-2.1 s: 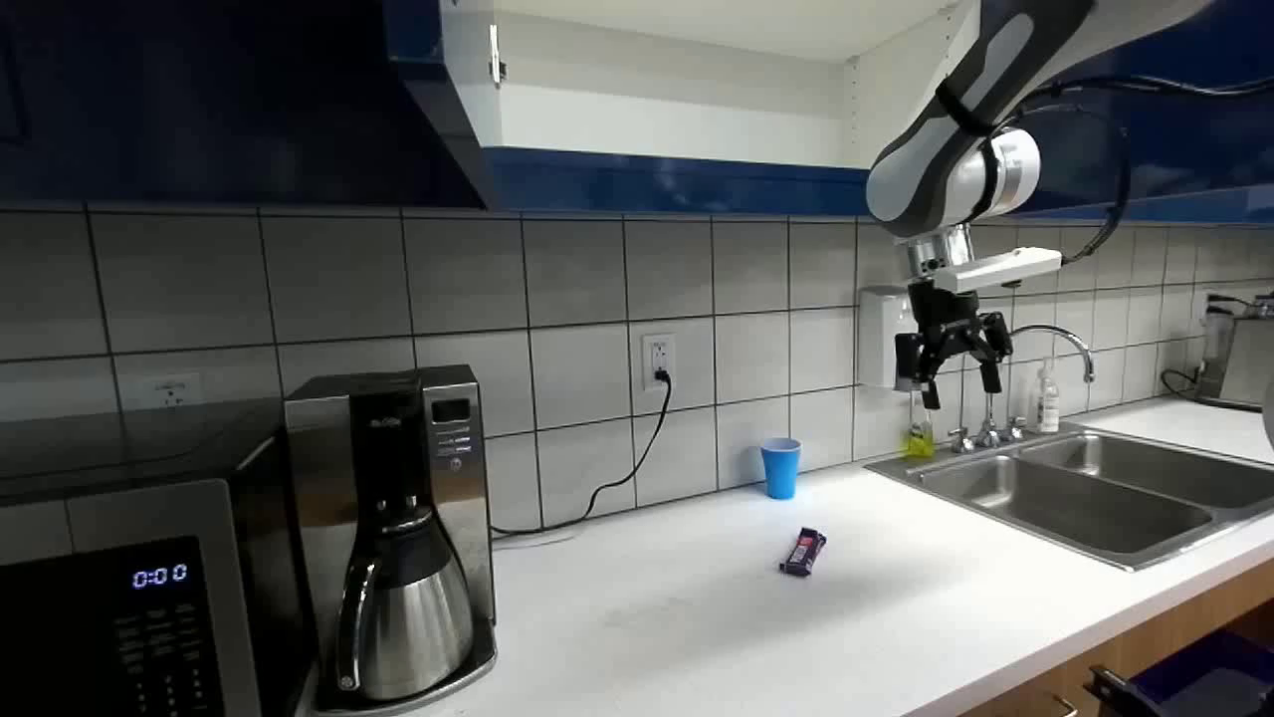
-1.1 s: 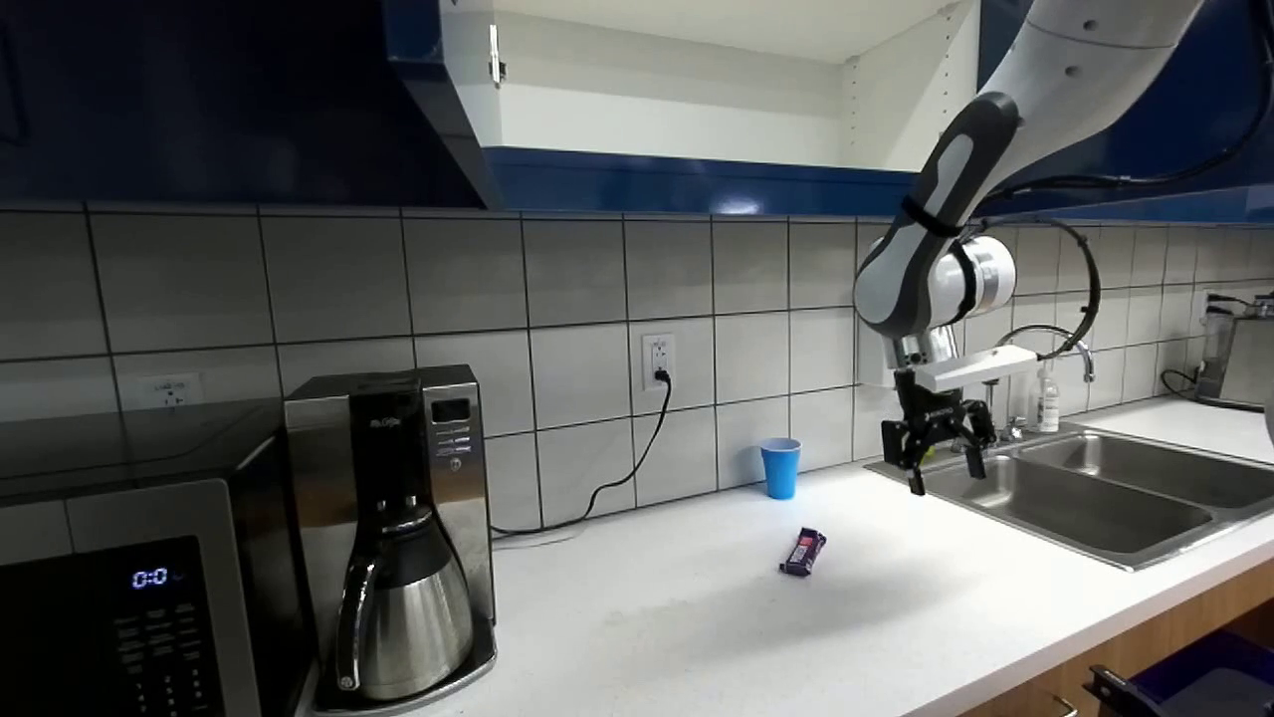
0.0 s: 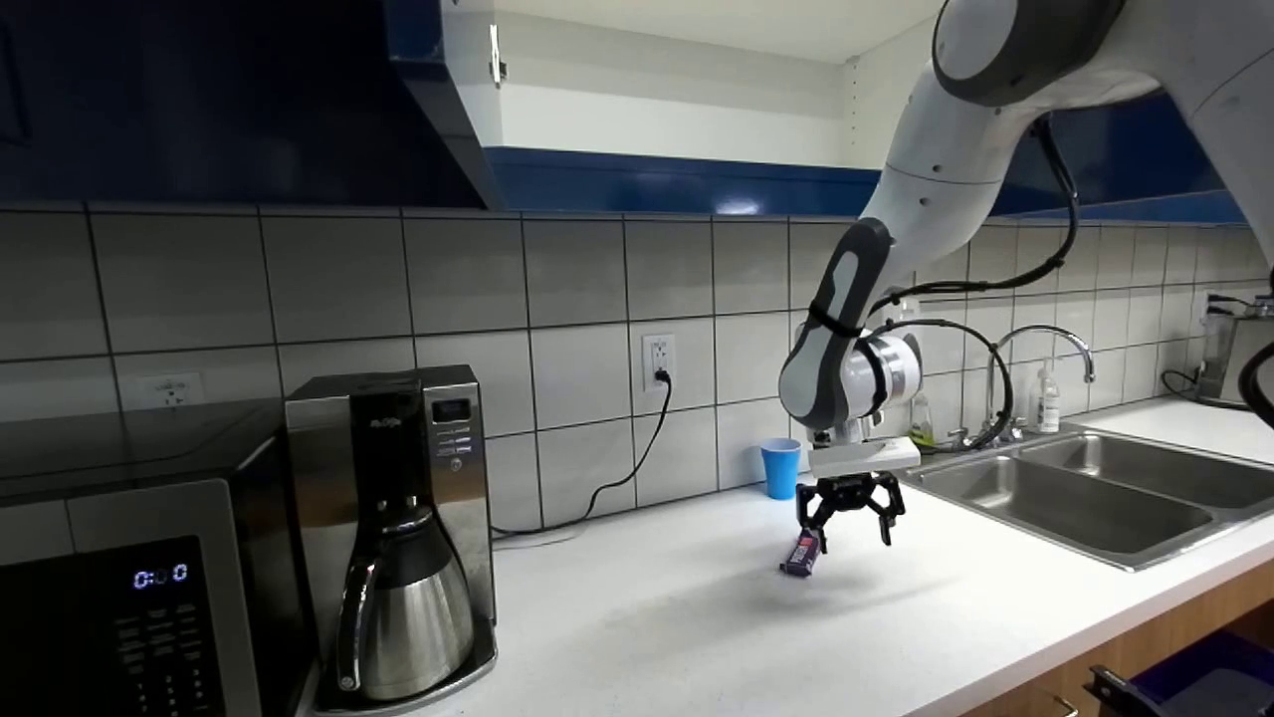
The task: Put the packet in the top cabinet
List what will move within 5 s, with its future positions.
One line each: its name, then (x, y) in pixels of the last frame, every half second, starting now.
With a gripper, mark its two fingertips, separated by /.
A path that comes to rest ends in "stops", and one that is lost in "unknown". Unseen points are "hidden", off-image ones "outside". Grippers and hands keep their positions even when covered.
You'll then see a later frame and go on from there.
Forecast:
gripper: (883, 542)/(826, 552) (872, 546)/(815, 549) (850, 545)/(795, 546) (840, 549)/(786, 546) (837, 550)/(785, 546) (834, 554)/(783, 549) (825, 556)/(786, 553) (813, 553)/(791, 551) (813, 552)/(791, 550) (810, 540)/(788, 538) (813, 527)/(791, 529)

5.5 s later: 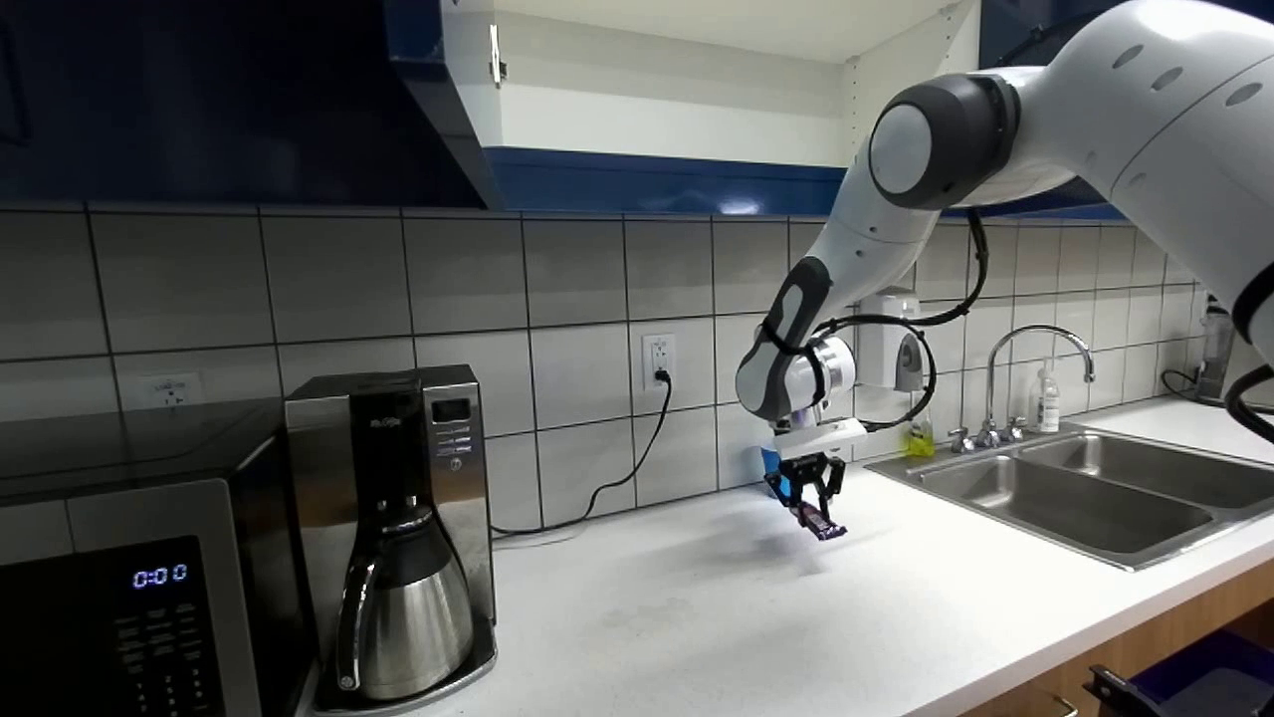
purple snack packet: (816, 520) (820, 514) (814, 512) (799, 512) (796, 512) (811, 512) (826, 512) (830, 512) (830, 513) (831, 518) (851, 524)
gripper: (825, 519)/(804, 525) (827, 512)/(809, 520) (819, 511)/(802, 520) (801, 512)/(784, 519) (796, 508)/(778, 514) (809, 506)/(790, 512) (830, 510)/(810, 516) (834, 511)/(814, 517) (834, 511)/(814, 517) (834, 516)/(814, 522) (857, 524)/(836, 530)

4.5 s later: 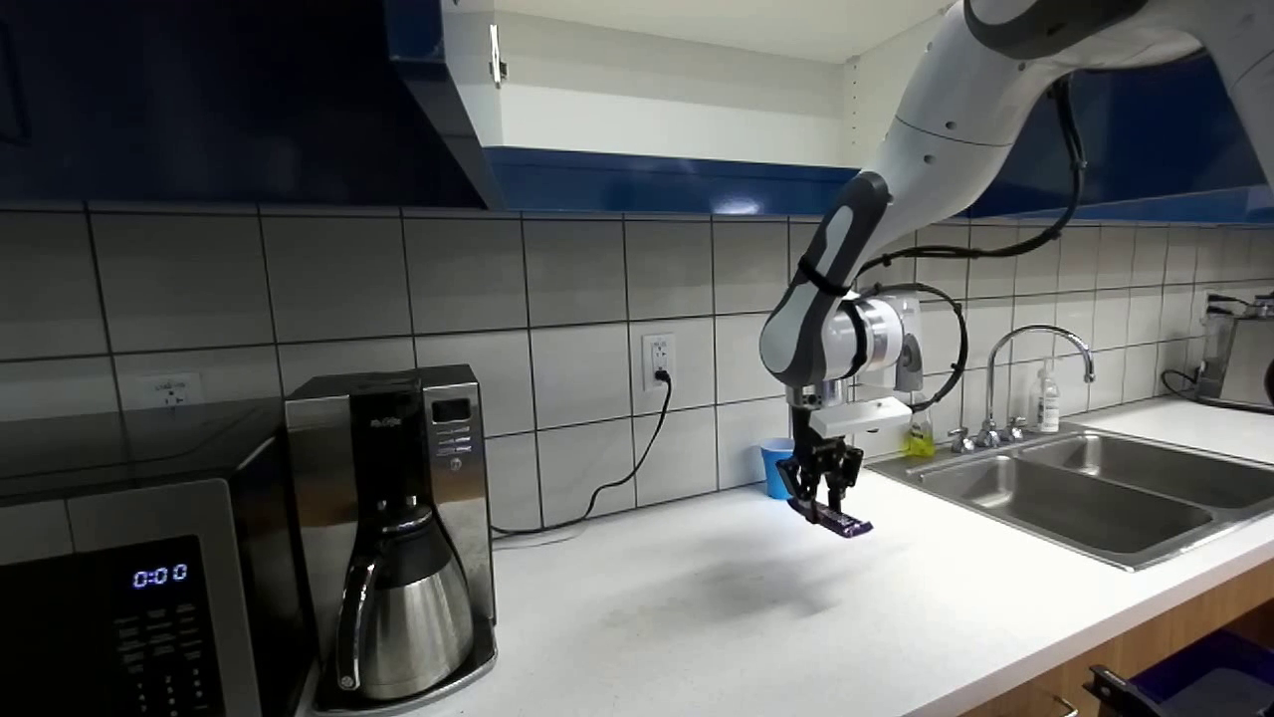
purple snack packet: (830, 518) (849, 523) (860, 527) (866, 527) (871, 509) (876, 481) (878, 437) (890, 399) (893, 372) (883, 345) (874, 318)
gripper: (833, 516)/(814, 522) (856, 524)/(835, 530) (863, 529)/(844, 536) (866, 525)/(847, 533) (868, 507)/(850, 515) (877, 483)/(859, 490) (876, 438)/(858, 444) (889, 402)/(870, 407) (894, 374)/(875, 379) (879, 347)/(861, 351) (869, 321)/(851, 325)

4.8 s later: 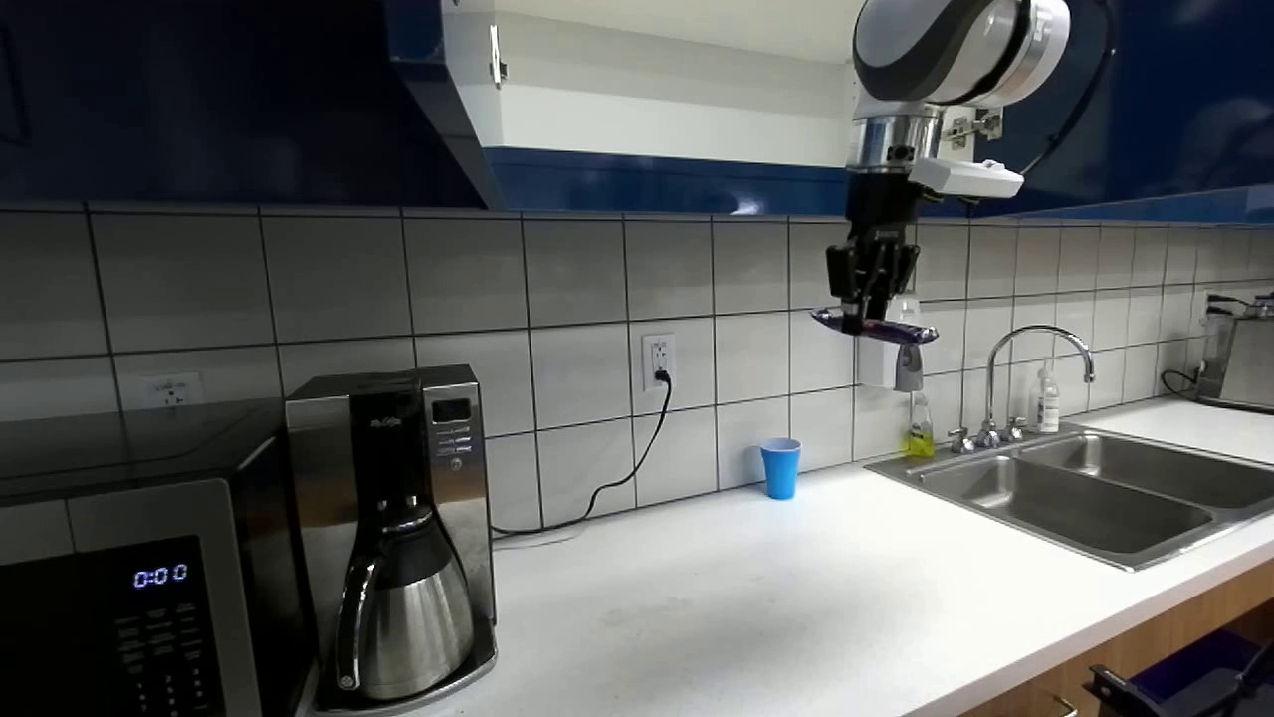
purple snack packet: (874, 327) (874, 304) (868, 275) (864, 252) (864, 219) (855, 182) (832, 154) (797, 151) (768, 159) (765, 143) (754, 127)
gripper: (870, 330)/(852, 334) (870, 308)/(852, 312) (865, 279)/(846, 282) (862, 257)/(843, 259) (861, 227)/(843, 228) (852, 188)/(834, 188) (832, 153)/(814, 151) (794, 157)/(776, 155) (770, 165)/(752, 163) (765, 148)/(746, 146) (755, 133)/(736, 130)

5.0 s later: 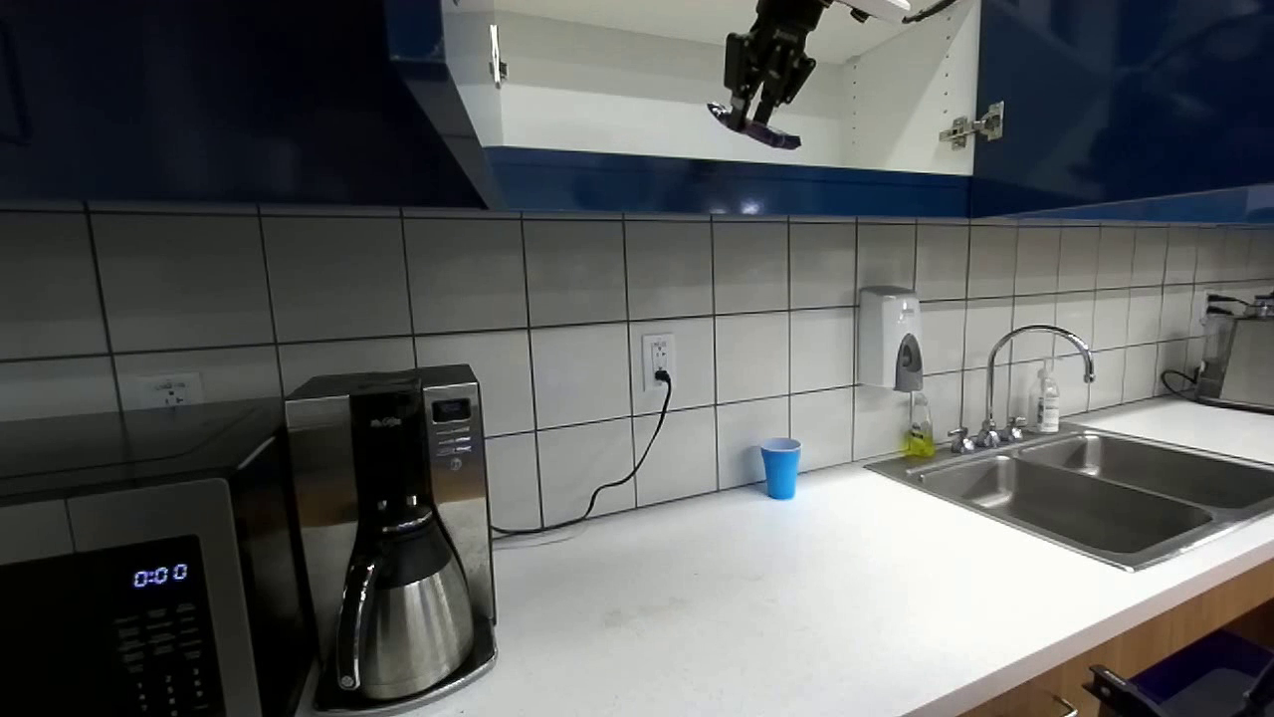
purple snack packet: (754, 127) (738, 120) (724, 128) (715, 137) (712, 142) (711, 147) stops
gripper: (755, 133)/(736, 130) (738, 124)/(719, 121) (725, 131)/(706, 129) (716, 144)/(697, 142) (713, 146)/(695, 144) (713, 147)/(694, 145) (712, 152)/(694, 150) (722, 155)/(689, 151) (731, 152)/(689, 148) (733, 152)/(691, 148) (740, 142)/(697, 137)

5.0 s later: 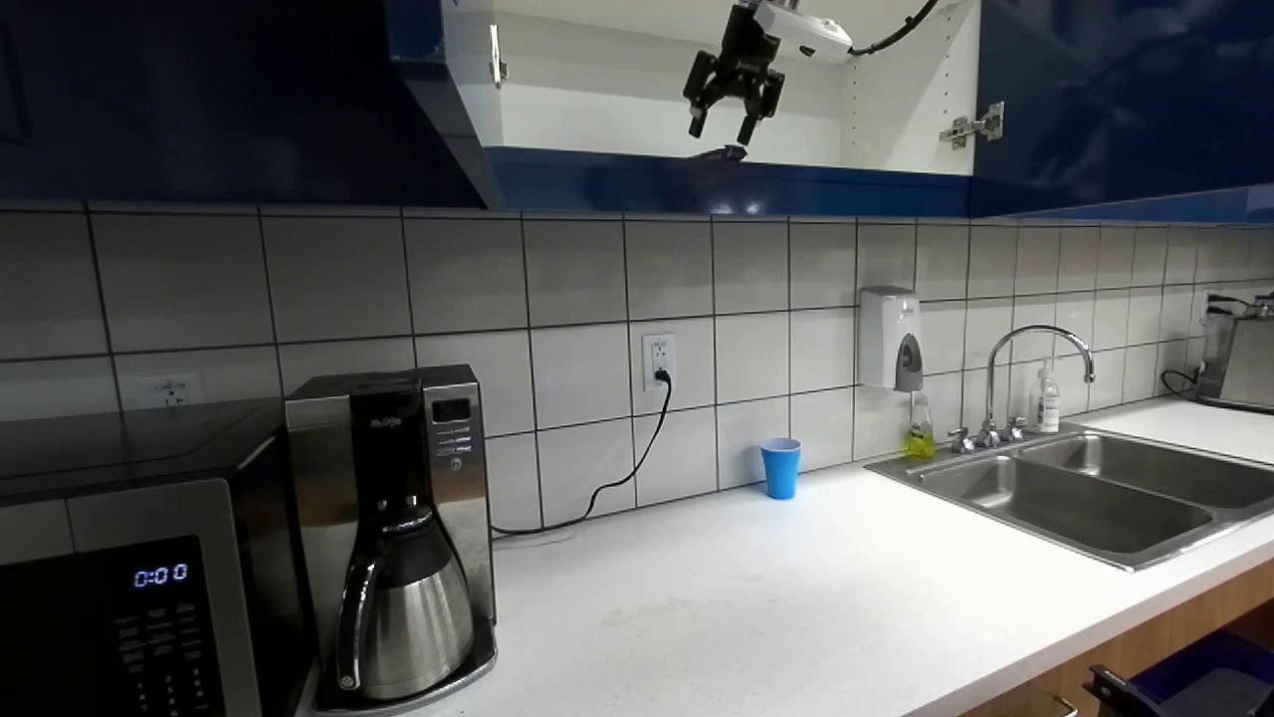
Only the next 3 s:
gripper: (740, 142)/(697, 137) (754, 128)/(710, 122) (778, 133)/(735, 127) (819, 166)/(780, 162) (860, 254)/(825, 253) (880, 354)/(849, 359) (887, 414)/(857, 423)

